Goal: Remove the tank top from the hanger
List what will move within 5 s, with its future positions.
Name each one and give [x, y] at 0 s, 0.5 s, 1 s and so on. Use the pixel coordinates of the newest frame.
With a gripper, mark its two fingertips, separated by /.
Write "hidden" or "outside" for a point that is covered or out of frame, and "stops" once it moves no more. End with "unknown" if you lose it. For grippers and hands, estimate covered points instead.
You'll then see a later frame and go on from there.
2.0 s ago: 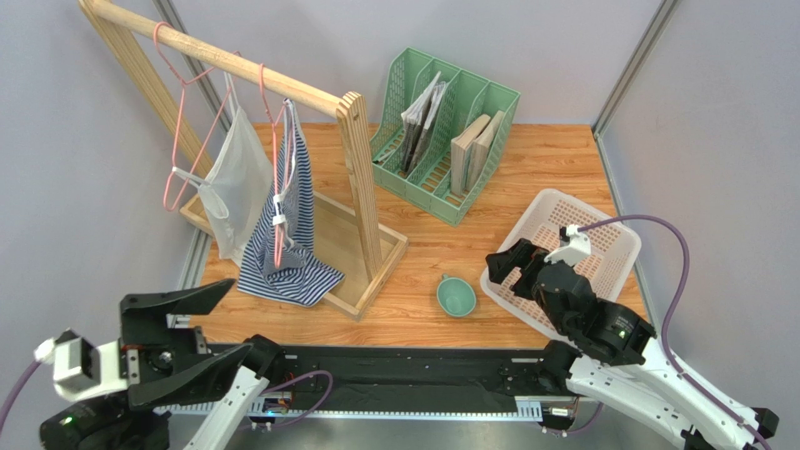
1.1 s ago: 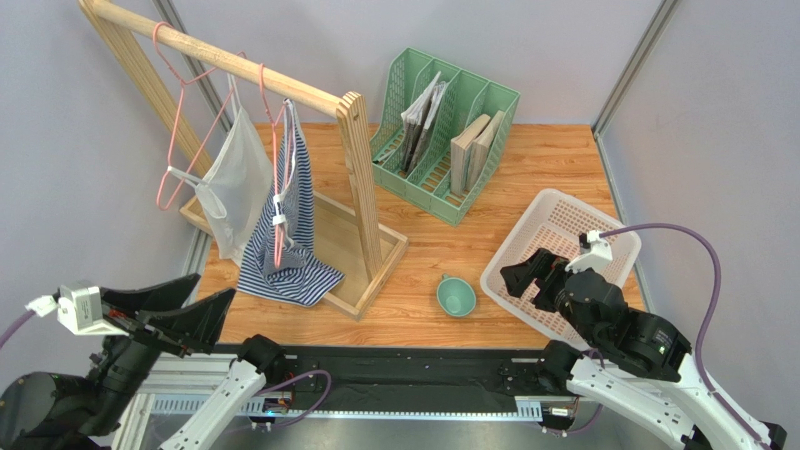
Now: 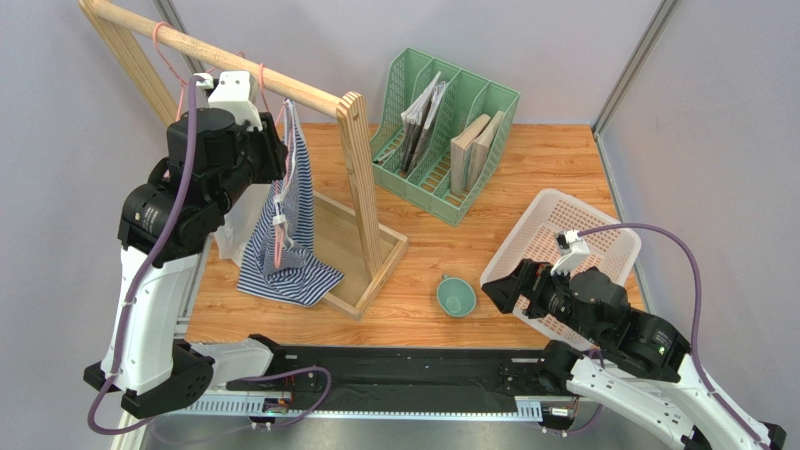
blue striped tank top: [288, 231] [286, 231] [285, 230] [283, 228] [279, 228] [292, 249] [296, 256] stops
pink wire hanger: [278, 171] [274, 170] [268, 167] [254, 163] [238, 195] [269, 236] [301, 222] [319, 210] [317, 210] [312, 212] [311, 213]
robot's left gripper: [270, 148]/[285, 148] [277, 149]/[278, 149] [271, 149]/[271, 149] [255, 134]/[255, 134] [242, 193]/[242, 193] [272, 222]/[272, 222] [313, 194]/[313, 194] [335, 187]/[335, 187] [330, 189]/[330, 189] [326, 194]/[326, 194] [324, 195]/[324, 195]
robot's right gripper: [483, 287]/[513, 286] [483, 287]/[513, 285] [483, 287]/[513, 285] [476, 287]/[508, 287] [469, 284]/[499, 282] [439, 244]/[475, 239] [417, 184]/[448, 184] [362, 162]/[380, 158] [348, 174]/[362, 171] [352, 169]/[357, 168] [352, 167]/[352, 167]

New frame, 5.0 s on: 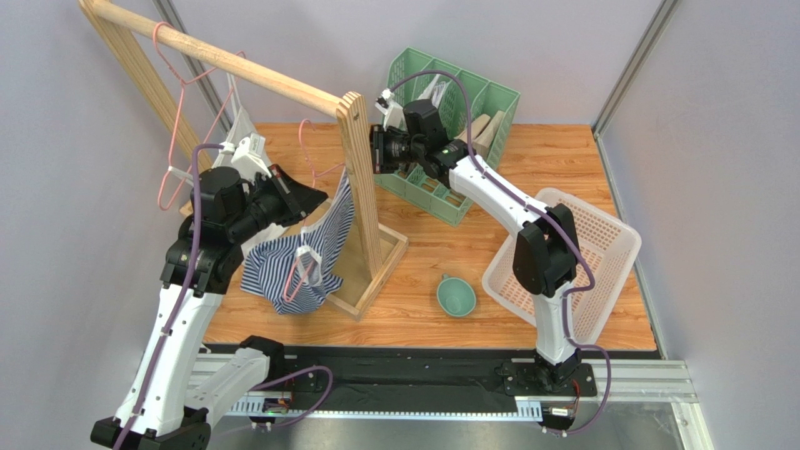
blue striped tank top: [299, 254] [300, 250] [301, 250] [307, 244] [303, 238] [302, 240] [302, 243] [302, 253] stops
pink wire hanger: [311, 212] [303, 216] [296, 200] [295, 154] [290, 126] [288, 141] [290, 154] [310, 175] [321, 191] [335, 196] [340, 196]
robot's left gripper: [325, 194]/[325, 194] [311, 203]/[311, 203] [303, 192]/[303, 192] [299, 146]/[299, 146] [296, 122]/[296, 122] [288, 122]/[288, 122] [289, 135]/[289, 135] [285, 135]/[285, 135] [291, 151]/[293, 150] [305, 196]/[312, 193] [319, 166]/[329, 162]
robot's right gripper: [351, 169]/[352, 169] [356, 154]/[356, 154] [351, 162]/[351, 162] [350, 164]/[350, 164] [351, 161]/[351, 162] [359, 172]/[360, 172] [358, 174]/[358, 174] [357, 175]/[358, 175] [357, 189]/[357, 189] [373, 219]/[374, 219] [373, 221]/[374, 221]

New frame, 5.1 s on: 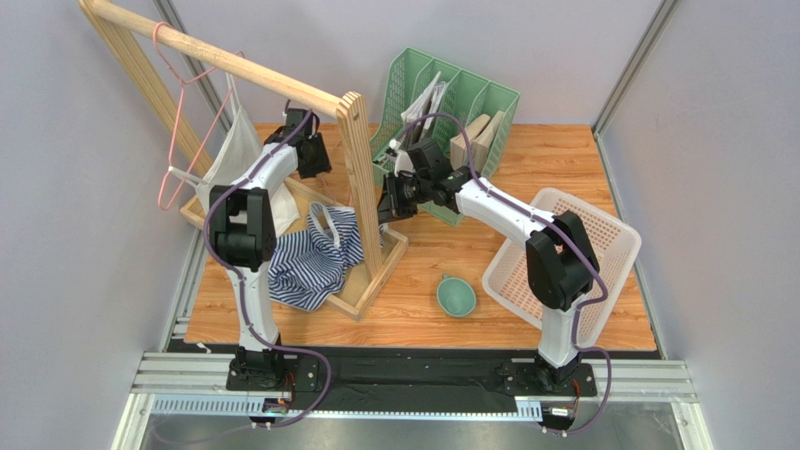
pink wire hanger: [340, 196] [340, 196] [333, 180] [321, 157] [312, 148] [327, 170] [352, 187] [353, 189] [351, 182] [332, 182] [294, 182]
robot's left gripper: [316, 175]/[328, 171] [317, 186]/[327, 183] [323, 184]/[323, 184] [302, 145]/[302, 145] [292, 153]/[292, 153] [319, 187]/[319, 187] [341, 201]/[341, 201] [338, 209]/[344, 209] [333, 237]/[348, 239] [337, 238]/[337, 238] [298, 244]/[298, 244]
robot's right gripper: [372, 221]/[373, 221] [371, 223]/[372, 223] [370, 222]/[371, 222] [370, 222]/[371, 222] [371, 225]/[379, 225] [376, 192]/[395, 194] [382, 159]/[396, 165] [376, 146]/[376, 146] [379, 134]/[379, 134] [378, 137]/[378, 137] [375, 139]/[383, 147]

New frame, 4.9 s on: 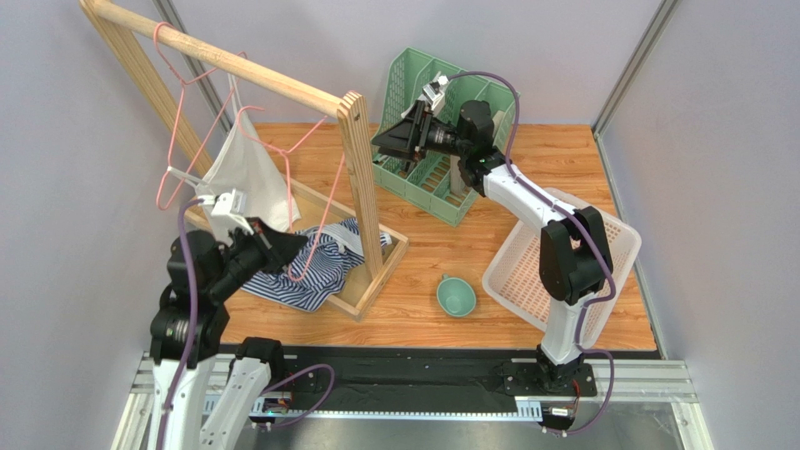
blue striped tank top: [305, 262] [305, 262] [305, 262] [305, 262] [305, 262] [304, 265] [304, 266] [304, 261] [323, 221] [411, 96] [500, 89]
pink wire hanger: [304, 181] [260, 184] [278, 143] [298, 144] [288, 148] [286, 158] [290, 160] [301, 158] [279, 149] [287, 147] [285, 141]
robot's left gripper: [306, 237]/[306, 237] [270, 256]/[270, 256] [275, 217]/[275, 217] [285, 218]/[285, 218] [272, 220]/[294, 227] [235, 230]/[273, 239] [224, 232]/[262, 239] [218, 233]/[257, 239] stops
robot's right gripper: [374, 139]/[379, 147] [390, 150]/[405, 154] [369, 207]/[387, 201] [354, 224]/[372, 217] [326, 243]/[344, 233] [327, 259]/[342, 243] [339, 247]/[339, 246] [329, 220]/[329, 220] [365, 105]/[365, 105] [432, 15]/[432, 15] outside

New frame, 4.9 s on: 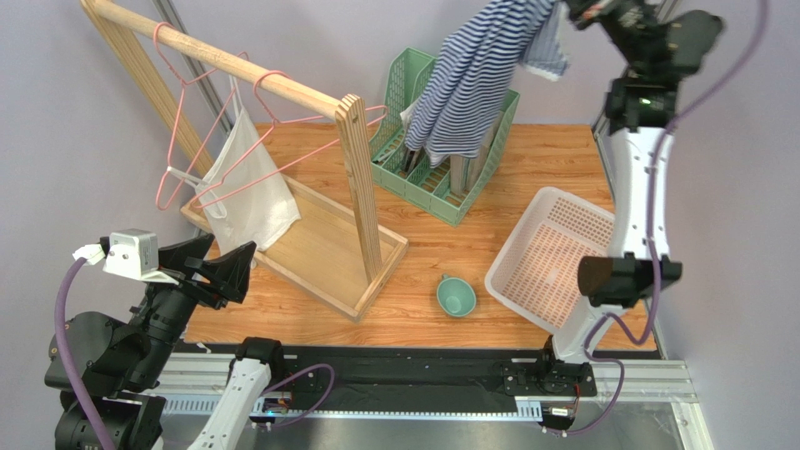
blue striped tank top: [476, 72] [578, 144] [573, 210] [557, 240] [552, 249] stops
pink wire hanger: [284, 140] [291, 143] [293, 149] [290, 150] [291, 154] [294, 157] stops
robot's left gripper: [214, 233]/[252, 239] [216, 230]/[254, 239] [216, 238]/[254, 250] [227, 240]/[263, 253] [207, 243]/[246, 254] [220, 235]/[257, 246] [207, 243]/[245, 253] [178, 161]/[222, 151] [146, 169]/[185, 152] [149, 166]/[185, 152] [181, 171]/[201, 163]
robot's right gripper: outside [639, 40]/[639, 40] [593, 166]/[593, 166] [603, 254]/[603, 254] [572, 271]/[573, 273] [573, 249]/[598, 277] [547, 223]/[582, 246] [455, 229]/[492, 230] [453, 228]/[488, 223] [451, 236]/[483, 228] [449, 237]/[480, 227]

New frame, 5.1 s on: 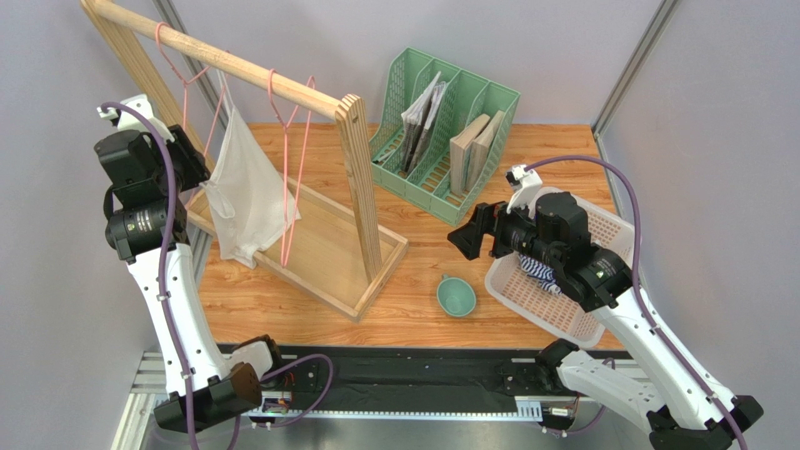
pink wire hanger: [195, 117] [185, 117] [187, 116] [175, 115] [171, 161] [261, 199] [300, 214] [314, 225] [317, 226] stops
white tank top: [246, 190] [244, 189] [245, 193] [246, 193] [243, 215] [272, 245] [286, 253] [294, 254] [298, 254] [299, 254] [303, 248]
robot's left gripper: [182, 163]/[201, 156] [195, 157]/[200, 155] [199, 147]/[199, 147] [191, 151]/[191, 151] [197, 210]/[197, 210] [265, 220]/[265, 220] [299, 238]/[299, 238] [313, 246]/[313, 246] [315, 251]/[315, 251] [313, 252]/[313, 252] [310, 257]/[310, 257]
robot's right gripper: [449, 237]/[480, 227] [448, 237]/[479, 227] [446, 236]/[478, 228] [445, 237]/[476, 228] [441, 236]/[473, 230] [429, 221]/[460, 217] [394, 198]/[418, 195] [369, 188]/[384, 183] [361, 199]/[373, 193] [375, 191]/[375, 191] [394, 172]/[394, 172]

